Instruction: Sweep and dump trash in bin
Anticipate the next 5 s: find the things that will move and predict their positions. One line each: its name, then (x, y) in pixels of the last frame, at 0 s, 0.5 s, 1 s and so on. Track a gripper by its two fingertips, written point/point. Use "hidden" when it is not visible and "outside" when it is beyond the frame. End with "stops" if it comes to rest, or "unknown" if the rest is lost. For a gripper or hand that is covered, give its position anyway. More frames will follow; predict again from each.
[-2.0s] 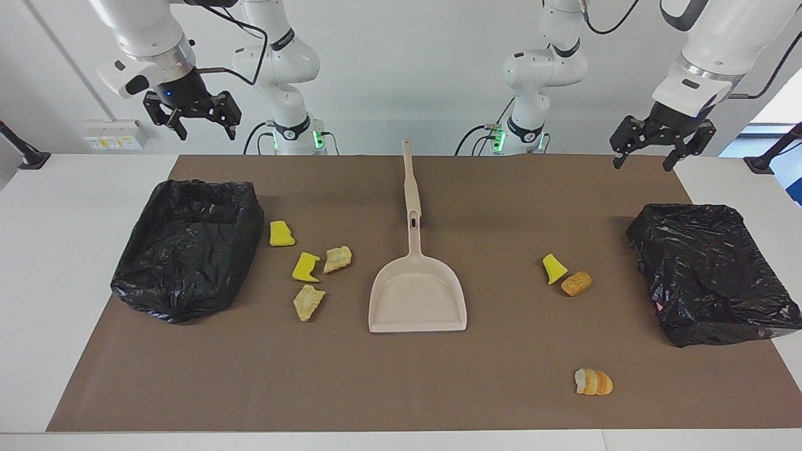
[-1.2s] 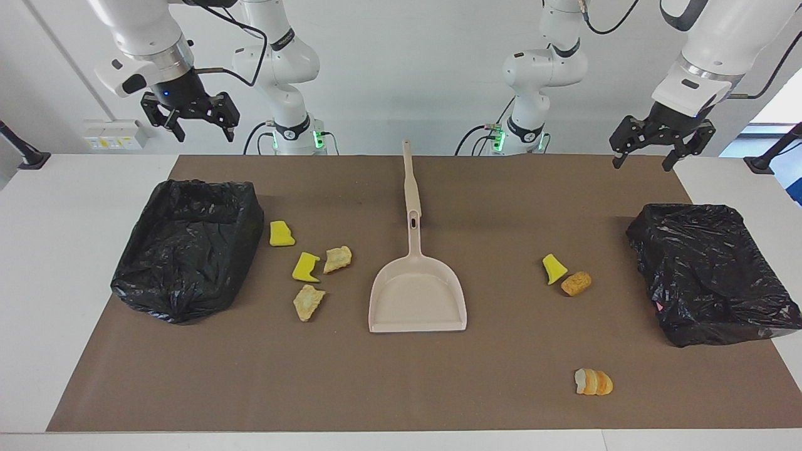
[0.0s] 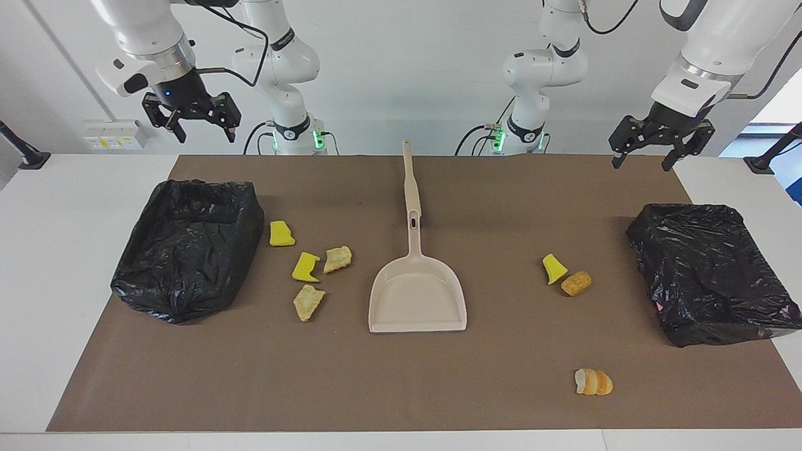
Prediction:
robot's left gripper: (618, 165)/(664, 167) (617, 165)/(663, 167) (616, 165)/(662, 167) (616, 165)/(662, 168) (593, 172)/(637, 176) (529, 183)/(566, 191) (479, 180)/(511, 190) (430, 170)/(459, 178) (404, 160)/(432, 168) (397, 160)/(424, 167) (401, 164)/(419, 168)
robot's right gripper: (185, 140)/(231, 140) (187, 141)/(232, 141) (222, 201)/(266, 198) (289, 236)/(329, 232) (337, 235)/(375, 231) (371, 245)/(407, 242) (380, 247)/(415, 244) (393, 244)/(426, 241) (397, 229)/(430, 225) (404, 232)/(424, 230) (408, 232)/(420, 231)

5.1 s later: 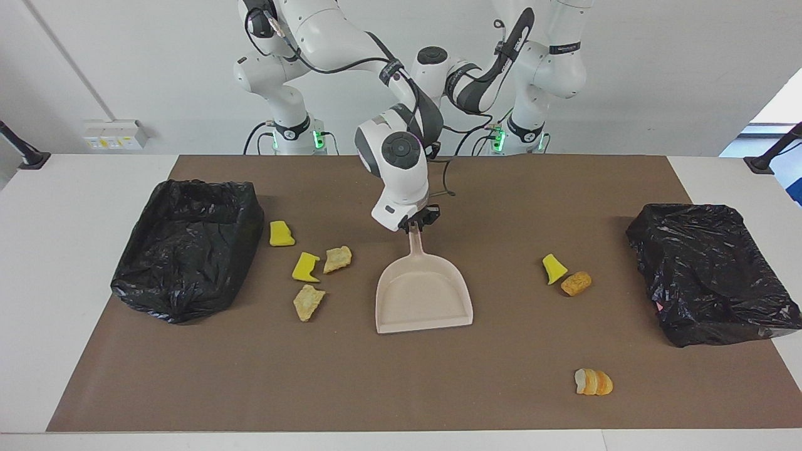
beige dustpan: (422, 287) (433, 284) (433, 281) (427, 272) (422, 264) stops
beige hand brush: hidden hidden (420, 185) (446, 192) (486, 210) (536, 249) (577, 295) (611, 335) (610, 357) (595, 331) (581, 293)
striped croissant piece: (593, 382) (593, 382) (593, 382) (593, 382) (593, 382) (593, 382) (593, 382) (593, 382) (594, 381) (583, 354) (561, 317)
robot's left gripper: (401, 165)/(419, 169) (406, 167)/(413, 169) (414, 160)/(422, 160) (433, 162)/(442, 162) (479, 178)/(488, 178) (531, 211)/(541, 211) (565, 255)/(575, 256) (611, 291)/(623, 293) (619, 319)/(631, 323) (614, 302)/(625, 308) (587, 248)/(595, 255)
robot's right gripper: (408, 232)/(419, 230) (402, 233)/(413, 228) (384, 243)/(392, 236) (367, 235)/(374, 227) stops

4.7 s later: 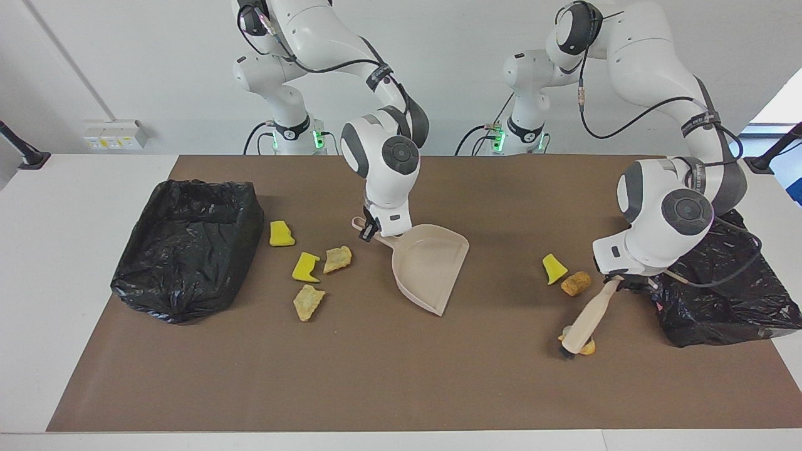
beige hand brush: (590, 316) (577, 282) (578, 257) (582, 250) (553, 249) (511, 249) (469, 239) (467, 240) (490, 259) (466, 265) (454, 257)
yellow and green sponge piece: (554, 268) (547, 261) (543, 257) (541, 256) (527, 252) (495, 244) (469, 240) (460, 243) (459, 246) stops
golden brown nugget: (576, 283) (571, 278) (567, 273) (562, 271) (540, 270) (496, 268) (445, 262) (410, 259) stops
striped croissant piece: (578, 341) (553, 305) (539, 284) (539, 284) (523, 286) (487, 292) (468, 297) (466, 297) (465, 296) (446, 286) (422, 272)
robot's left gripper: (608, 282)/(618, 288) (580, 239)/(588, 246) (590, 217)/(600, 220) (573, 219)/(582, 218) (539, 221)/(548, 220) (502, 221)/(511, 221) (460, 207)/(469, 209) (461, 203)/(469, 205) (487, 233)/(496, 234) (468, 233)/(477, 236) (453, 223)/(462, 226)

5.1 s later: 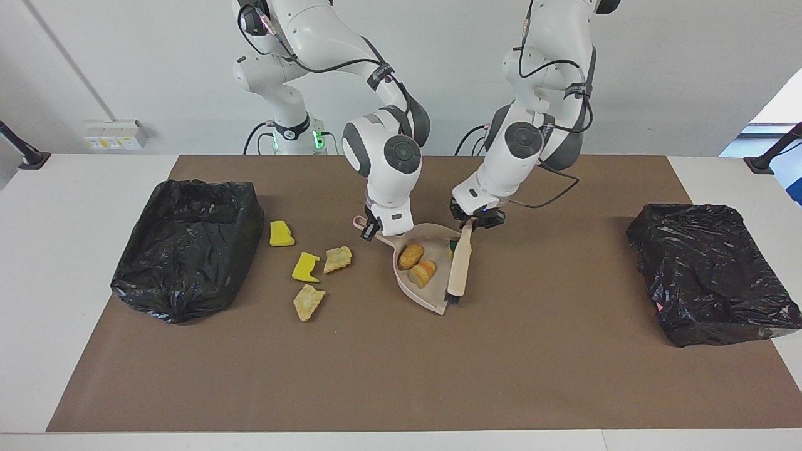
beige dustpan: (426, 261) (426, 261) (407, 261) (343, 247) (260, 235) (174, 224) (138, 219) (122, 223) (111, 228) (101, 224) (96, 209)
beige hand brush: (461, 259) (486, 262) (504, 256) (494, 237) (475, 213) (451, 194) (445, 193) stops
yellow and green sponge piece: (457, 248) (459, 251) (445, 252) (389, 239) (312, 228) (227, 221) (189, 220) (179, 231) (181, 242) stops
golden brown nugget: (411, 256) (411, 256) (392, 254) (329, 237) (251, 221) (170, 208) (134, 203) (138, 211) (156, 224) (166, 238) (197, 255)
striped croissant piece: (422, 272) (422, 272) (402, 273) (338, 259) (255, 245) (170, 232) (132, 227) (130, 234) (142, 245) (157, 266) (159, 271)
robot's left gripper: (462, 226)/(471, 229) (483, 227)/(492, 229) (494, 220)/(503, 221) (501, 215)/(511, 215) (462, 178)/(470, 177) (437, 168)/(445, 168) (430, 173)/(448, 173) (449, 184)/(478, 180) (490, 208)/(523, 206) (555, 203)/(592, 206) (579, 184)/(620, 187)
robot's right gripper: (369, 236)/(375, 227) (369, 236)/(375, 227) (349, 231)/(356, 222) (296, 211)/(305, 202) (210, 186)/(222, 178) (119, 167)/(133, 160) (91, 155)/(106, 149) (70, 161)/(85, 155) (54, 165)/(70, 159) (35, 161)/(52, 154) (15, 137)/(32, 130)

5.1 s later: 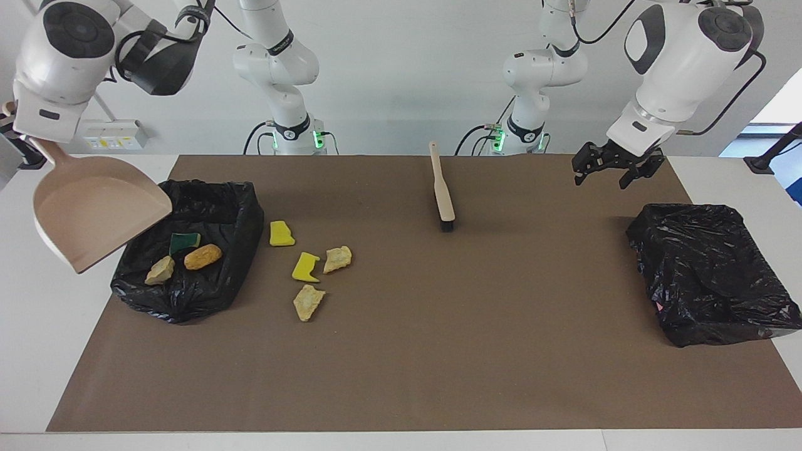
beige dustpan: (95, 205) (144, 217) (221, 243) (310, 269) (388, 287) (433, 302) (451, 305) (465, 306) stops
robot's left gripper: (580, 182)/(621, 185) (598, 163)/(641, 165) (603, 161)/(647, 165) (603, 162)/(647, 168) (606, 159)/(651, 165) (607, 158)/(652, 164) (607, 158)/(652, 164) (609, 159)/(654, 164) (607, 160)/(653, 165) (603, 172)/(647, 178) (584, 205)/(628, 213)
robot's right gripper: (20, 134)/(38, 128) (81, 153)/(97, 146) (182, 175)/(197, 171) (282, 200)/(296, 197) (365, 223)/(378, 221) (414, 237)/(426, 236) (434, 247)/(446, 245) (444, 245)/(456, 243) (445, 250)/(457, 248) (434, 243)/(470, 237) (407, 208)/(445, 202)

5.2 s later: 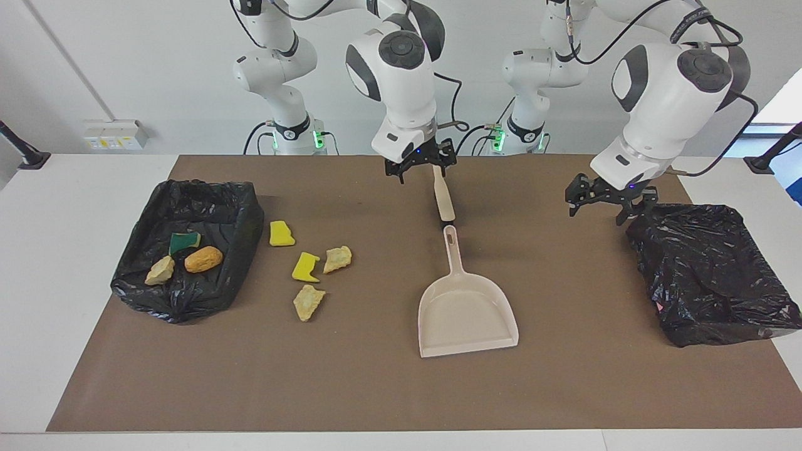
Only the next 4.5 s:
beige dustpan: (466, 311) (466, 311) (466, 311) (466, 311) (466, 311) (464, 311) (468, 319) (486, 326) (495, 324) (484, 306)
beige hand brush: (442, 192) (442, 192) (442, 192) (442, 192) (442, 192) (442, 192) (438, 190) (391, 197) (322, 217) (290, 253)
robot's left gripper: (574, 213)/(617, 221) (531, 243)/(571, 248) (483, 260)/(520, 259) (445, 251)/(480, 251) (440, 248)/(469, 248) (444, 248)/(461, 248) (454, 252)/(466, 253) (501, 261)/(514, 265) (522, 259)/(533, 265) (536, 258)/(546, 268)
robot's right gripper: (404, 183)/(441, 177) (412, 153)/(446, 145) (419, 155)/(450, 148) (426, 169)/(455, 163) (427, 170)/(453, 164) (434, 169)/(443, 167) (430, 168)/(439, 166) (395, 158)/(404, 158) (327, 182)/(337, 184) (272, 219)/(282, 220)

